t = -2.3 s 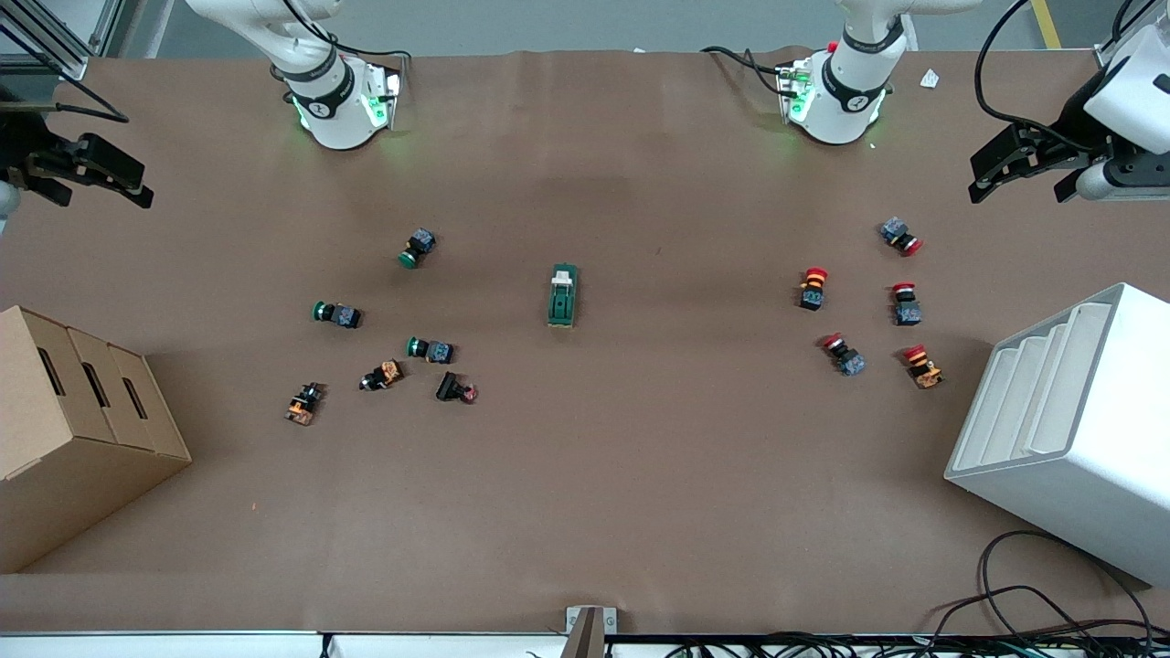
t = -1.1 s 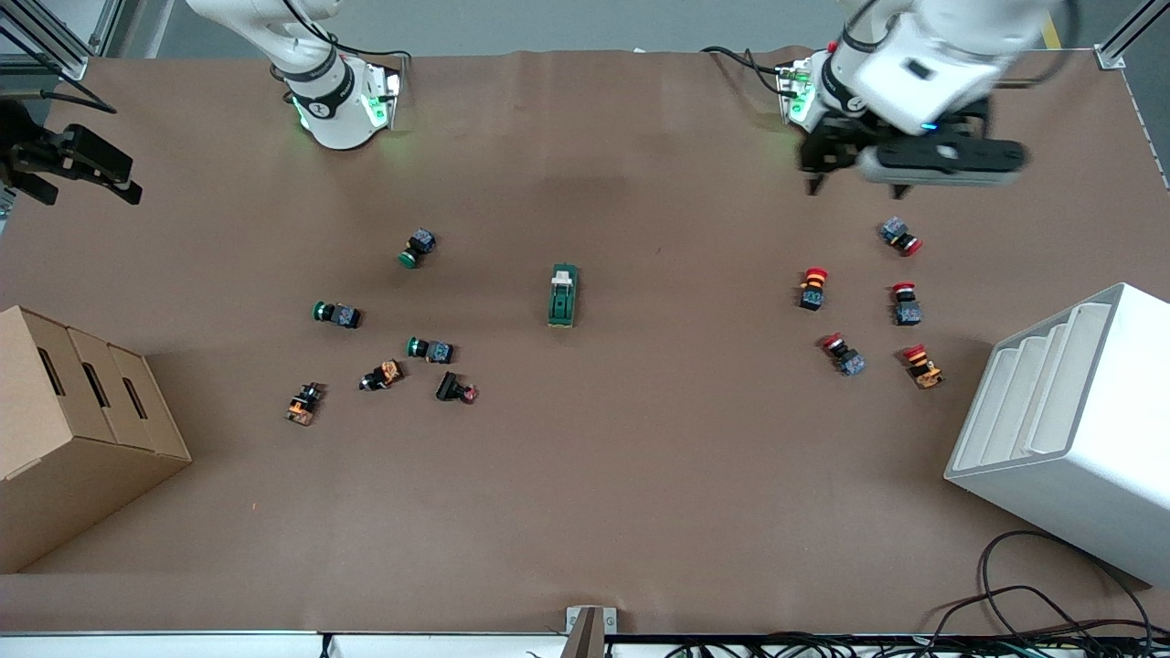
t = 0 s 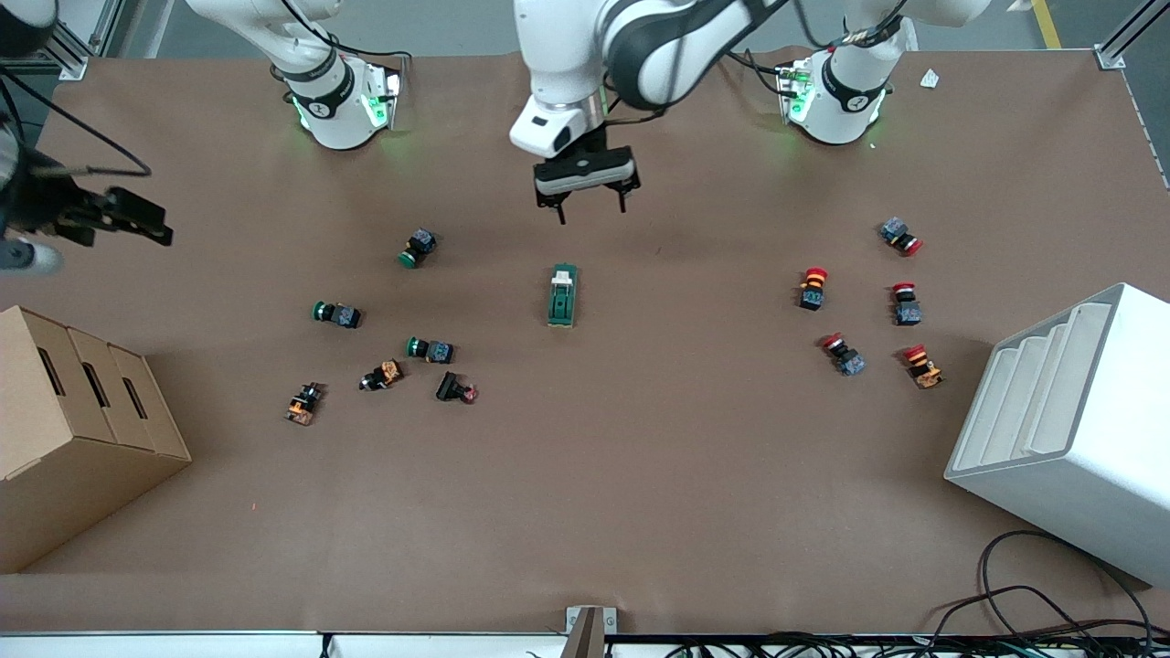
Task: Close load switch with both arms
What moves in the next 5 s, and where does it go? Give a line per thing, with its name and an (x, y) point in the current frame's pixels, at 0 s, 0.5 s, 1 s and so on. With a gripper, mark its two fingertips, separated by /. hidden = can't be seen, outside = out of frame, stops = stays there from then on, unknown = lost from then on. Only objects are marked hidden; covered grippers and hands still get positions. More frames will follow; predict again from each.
robot's left gripper: (564, 221)/(619, 210) (537, 238)/(586, 228) (534, 262)/(581, 257) (545, 268)/(590, 267) (549, 281)/(593, 282) (543, 287)/(587, 289) stops
robot's right gripper: (95, 239)/(168, 238) (224, 263)/(285, 280) (348, 276)/(395, 308) (450, 279)/(490, 314) (527, 269)/(564, 300) (545, 259)/(581, 288) (558, 260)/(592, 288) (566, 269)/(598, 297) (566, 274)/(598, 304) (558, 298)/(591, 330) (565, 309)/(597, 340)

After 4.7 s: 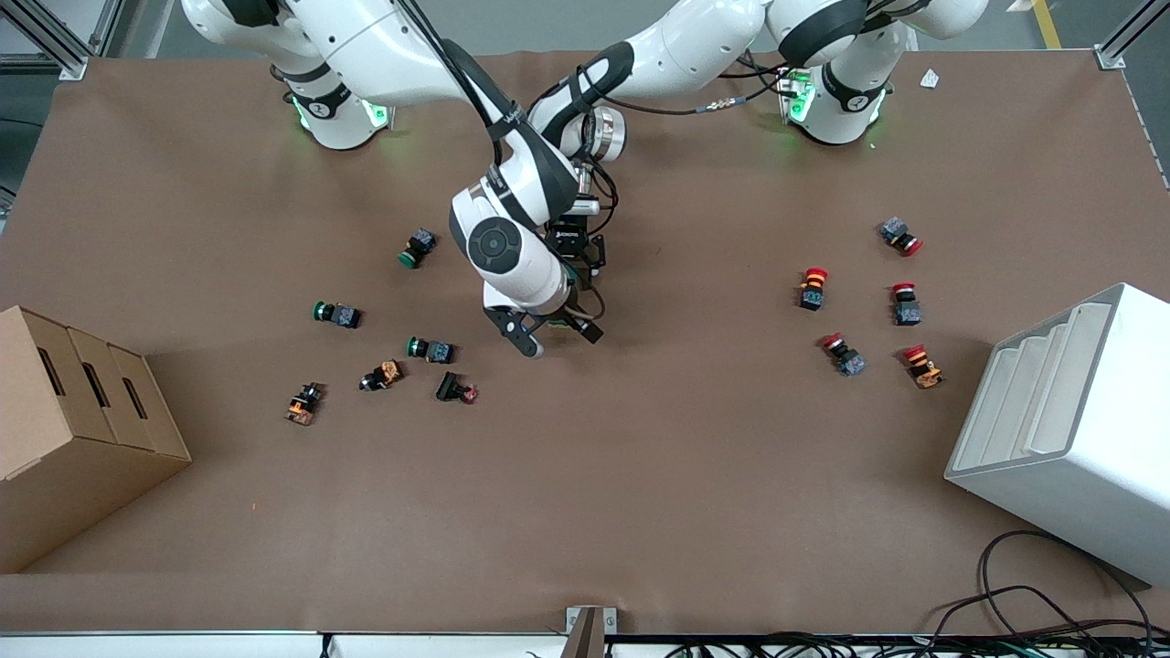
robot's left gripper: (543, 290)/(588, 292) (545, 292)/(589, 293) (546, 294)/(590, 295) (546, 292)/(592, 287) (538, 283)/(588, 272) (612, 313)/(677, 299) (771, 348)/(849, 336) (908, 301)/(990, 294) (958, 250)/(1039, 250) (957, 210)/(1034, 211) (960, 213)/(1038, 215)
robot's right gripper: (562, 302)/(594, 333) (565, 315)/(598, 345) (516, 349)/(555, 374) (327, 369)/(382, 377) (169, 340)/(232, 343) (119, 317)/(186, 320) (99, 310)/(168, 312) (68, 301)/(138, 307) (56, 301)/(129, 306) (84, 275)/(156, 276) (53, 243)/(129, 246)

